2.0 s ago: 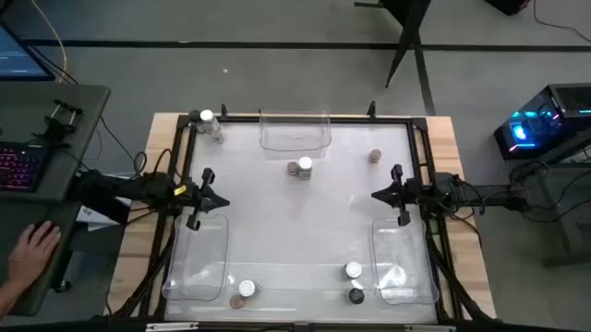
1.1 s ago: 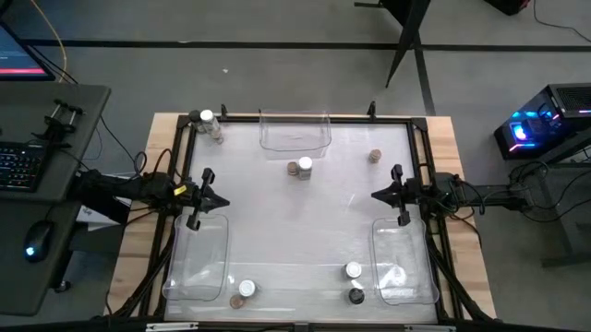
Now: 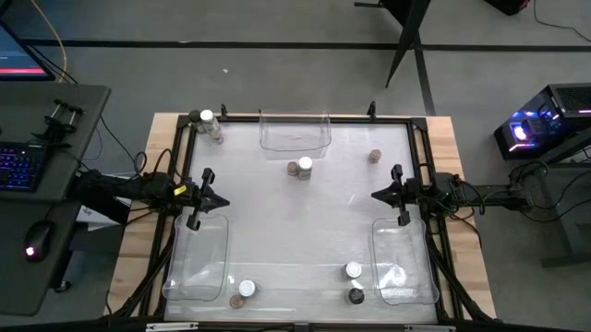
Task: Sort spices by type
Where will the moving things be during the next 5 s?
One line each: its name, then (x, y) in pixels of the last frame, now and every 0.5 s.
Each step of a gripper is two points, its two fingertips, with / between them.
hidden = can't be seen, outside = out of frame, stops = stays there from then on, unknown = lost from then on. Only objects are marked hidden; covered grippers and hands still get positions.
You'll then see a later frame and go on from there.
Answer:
white-capped spice jar: (305, 168) (305, 168) (305, 168) (305, 168) (305, 168) (305, 168) (305, 168) (305, 168) (321, 169) hidden hidden
robot's right gripper: (371, 196)/(371, 196) (371, 193)/(371, 193) (389, 149)/(389, 149) (304, 153)/(304, 153) (293, 158)/(310, 152) (298, 164)/(317, 159) (300, 165)/(318, 160) (303, 169)/(313, 166) (326, 173)/(336, 165) (368, 251)/(375, 239) (400, 247)/(404, 235)

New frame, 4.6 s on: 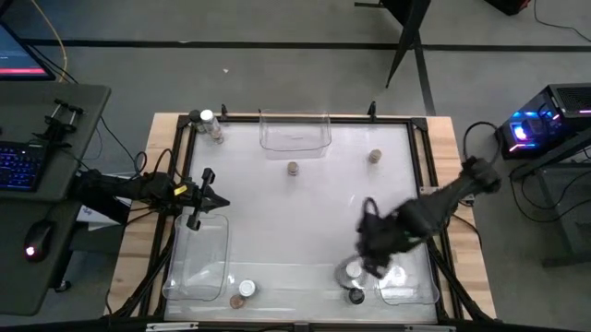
robot's right gripper: (380, 256)/(387, 244) (398, 249)/(400, 237) (387, 242)/(386, 229) (386, 242)/(384, 227) (380, 239)/(381, 223) (409, 241)/(409, 241) (396, 238)/(396, 238) (392, 234)/(392, 234) (393, 226)/(393, 226) (397, 223)/(397, 223) (329, 242)/(329, 236)

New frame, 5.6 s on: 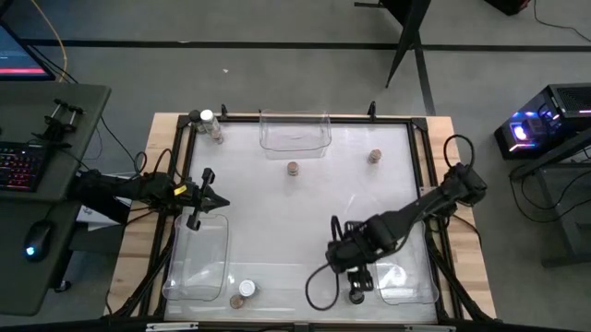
robot's right gripper: (353, 276)/(351, 253) (351, 275)/(350, 253) (351, 275)/(350, 254) (350, 260)/(350, 247) (391, 217)/(399, 208) (410, 234)/(421, 230) (394, 235)/(405, 233) (389, 232)/(400, 231) (386, 228)/(402, 227) (397, 220)/(412, 217) (409, 225)/(410, 225)

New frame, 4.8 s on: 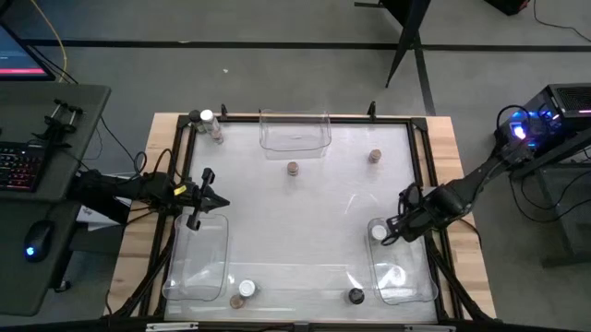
robot's left gripper: (229, 204)/(229, 204) (229, 204)/(229, 204) (229, 204)/(229, 204) (229, 204)/(229, 204) (229, 204)/(229, 204) (229, 204)/(229, 204) (193, 147)/(193, 147) (208, 121)/(208, 121) (218, 99)/(218, 99) (217, 110)/(224, 111) (210, 107)/(212, 107)
robot's right gripper: (405, 225)/(410, 223) (404, 227)/(405, 227) (406, 227)/(406, 227) (378, 254)/(378, 254) (376, 243)/(376, 243) (375, 247)/(375, 247) (352, 215)/(352, 215) (337, 189)/(337, 189) (337, 186)/(337, 186) (337, 182)/(337, 182) (335, 179)/(335, 179)

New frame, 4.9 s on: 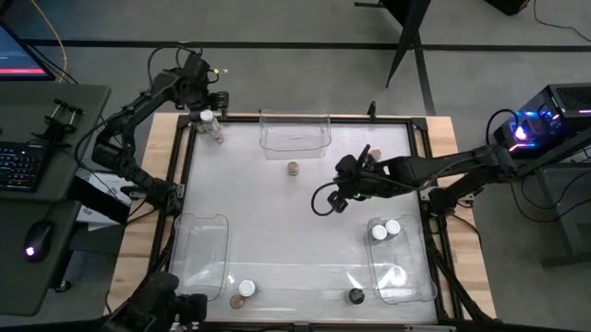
white-capped spice jar: (211, 123) (211, 123) (211, 123) (211, 123) (211, 123) (222, 126) (240, 136) hidden (272, 203) stops
robot's left gripper: (209, 108)/(216, 108) (208, 108)/(208, 108) (207, 110)/(207, 110) (206, 113)/(206, 113) (207, 116)/(207, 116) (222, 119)/(222, 119) (238, 130)/(238, 130) (259, 158)/(259, 158) (268, 198)/(268, 198) (275, 190)/(275, 191) (293, 173)/(295, 189)
robot's right gripper: (335, 180)/(335, 180) (335, 177)/(335, 177) (335, 176)/(335, 176) (335, 176)/(335, 176) (335, 176)/(335, 176) (335, 176)/(335, 176) (335, 176)/(335, 176) (334, 179)/(334, 179) (335, 179)/(335, 179) (335, 179)/(335, 179) (350, 165)/(350, 165)

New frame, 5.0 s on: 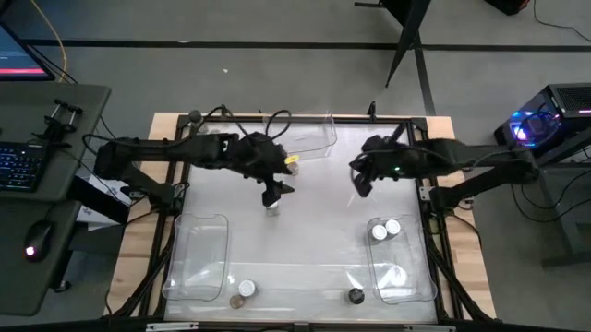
white-capped spice jar: (272, 206) (273, 211) (274, 217) (274, 222) (274, 222) (274, 222) (274, 222) (277, 217) (291, 191) (283, 165) (283, 161)
robot's left gripper: (293, 173)/(295, 189) (289, 185)/(290, 206) (271, 194)/(274, 214) (276, 192)/(278, 212) (275, 200)/(268, 220) (272, 202)/(262, 218) (277, 205)/(264, 219) (275, 208)/(268, 217) (282, 187)/(280, 198) (268, 158)/(270, 169) (270, 153)/(270, 165)
robot's right gripper: (350, 165)/(350, 165) (361, 165)/(361, 165) (364, 166)/(364, 166) (364, 166)/(364, 166) (364, 166)/(364, 166) (362, 167)/(362, 167) (357, 165)/(357, 165) (357, 164)/(357, 164) (336, 173)/(340, 168) (296, 167)/(303, 162) (284, 162)/(291, 160)

